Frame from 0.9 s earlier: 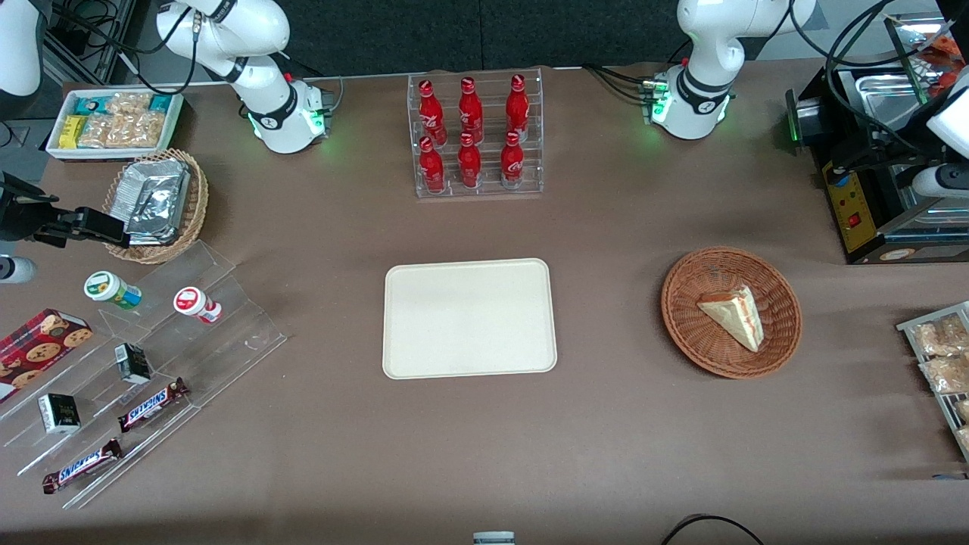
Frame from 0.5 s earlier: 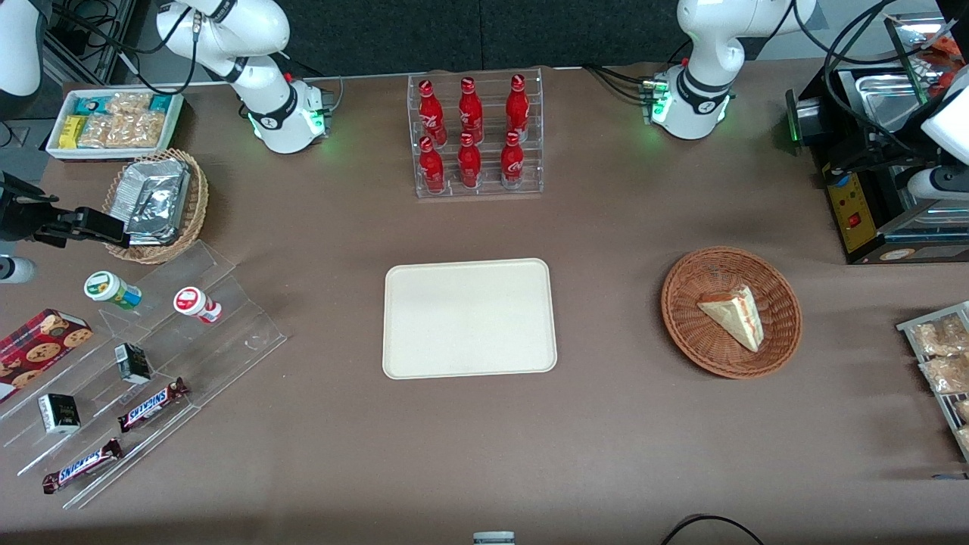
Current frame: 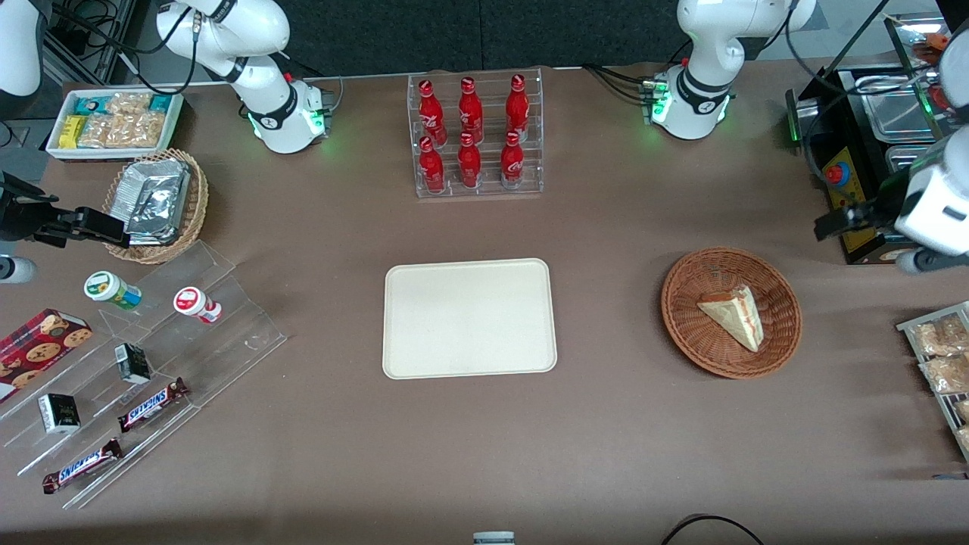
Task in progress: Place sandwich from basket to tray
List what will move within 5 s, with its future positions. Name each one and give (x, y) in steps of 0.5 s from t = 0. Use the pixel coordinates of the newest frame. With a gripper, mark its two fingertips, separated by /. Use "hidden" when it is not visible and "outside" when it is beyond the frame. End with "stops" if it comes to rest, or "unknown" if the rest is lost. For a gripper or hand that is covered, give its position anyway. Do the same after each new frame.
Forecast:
triangular sandwich: (734, 316) (734, 316) (734, 316) (734, 316) (734, 316) (734, 316) (706, 288) (619, 290) (573, 298) (531, 305) (489, 313)
gripper: (821, 233)/(879, 220) (794, 277)/(837, 252) (762, 305)/(791, 276) (731, 315)/(756, 286) (724, 314)/(745, 291) (732, 309)/(739, 300) (716, 268)/(722, 264) (610, 257)/(617, 254) (514, 280)/(521, 279) (485, 295)/(492, 294) (481, 292)/(487, 291)

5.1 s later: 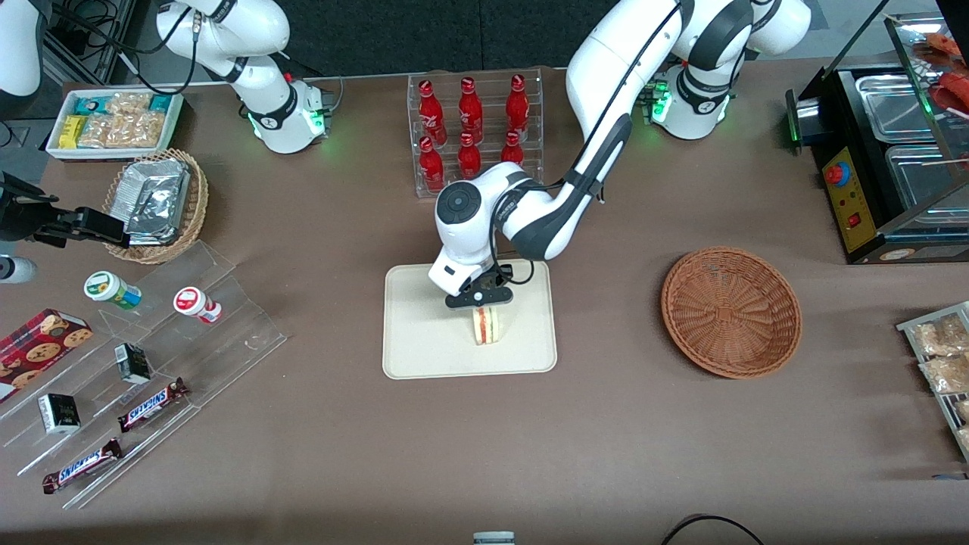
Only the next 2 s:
gripper: (478, 293)/(489, 292) (496, 299)/(541, 287) (630, 252)/(685, 230) (788, 176)/(851, 166) (824, 157)/(884, 154)

